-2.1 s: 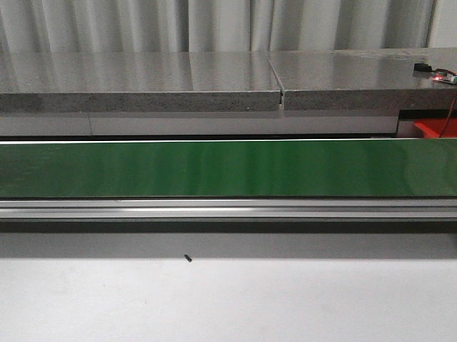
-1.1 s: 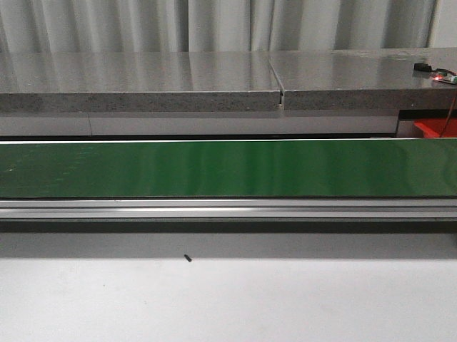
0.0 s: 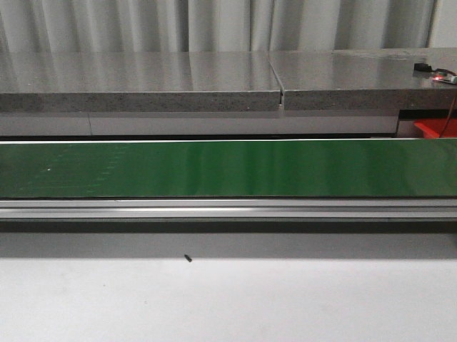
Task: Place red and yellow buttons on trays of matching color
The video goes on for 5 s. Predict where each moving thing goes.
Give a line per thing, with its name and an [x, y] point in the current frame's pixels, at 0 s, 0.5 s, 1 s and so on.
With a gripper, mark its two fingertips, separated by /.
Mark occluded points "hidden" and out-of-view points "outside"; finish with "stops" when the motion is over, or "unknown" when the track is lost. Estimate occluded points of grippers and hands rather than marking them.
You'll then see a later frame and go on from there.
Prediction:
red mushroom push button: hidden [4, 152] [8, 145] [20, 140] [37, 139] [58, 139] [78, 139] [99, 139] [117, 139] [136, 138] [156, 138]

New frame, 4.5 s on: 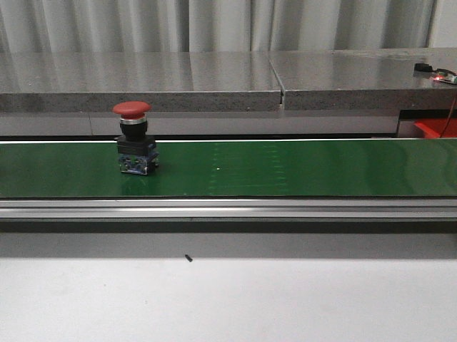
red mushroom push button: [136, 138] [156, 138] [176, 138] [196, 138] [216, 138] [236, 138] [256, 138] [276, 138] [296, 138] [313, 119] [397, 68]
red push button with yellow tab: hidden hidden hidden hidden hidden hidden [6, 143] [19, 141] [38, 141] [57, 140] [79, 140]
robot's right gripper: outside outside outside outside outside outside outside [342, 82]/[385, 83] [294, 111]/[334, 110] [295, 117]/[317, 116] [371, 28]/[393, 31]

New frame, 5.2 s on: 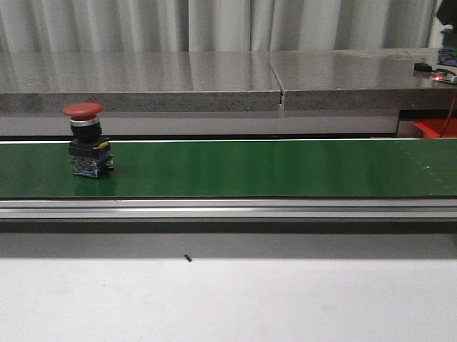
red push button with yellow tab: [88, 140] [108, 140] [127, 140] [147, 140] [166, 140] [186, 140] [205, 140] [226, 140] [247, 140] [270, 139] [292, 139]
robot's right gripper: [443, 16]/outside outside outside outside outside outside outside [409, 6]/[451, 18] [345, 86]/[388, 86] [296, 127]/[337, 121] [289, 115]/[330, 109]

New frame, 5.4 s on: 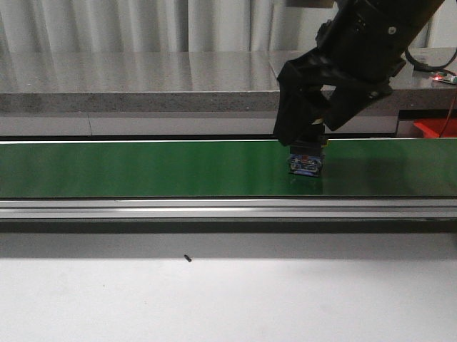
red push button with yellow tab: [308, 139] [323, 140] [424, 17] hidden hidden hidden hidden hidden hidden hidden hidden
robot's right gripper: [289, 129]/[327, 121] [301, 134]/[322, 129] [407, 11]/[429, 12] outside outside outside outside outside outside outside outside

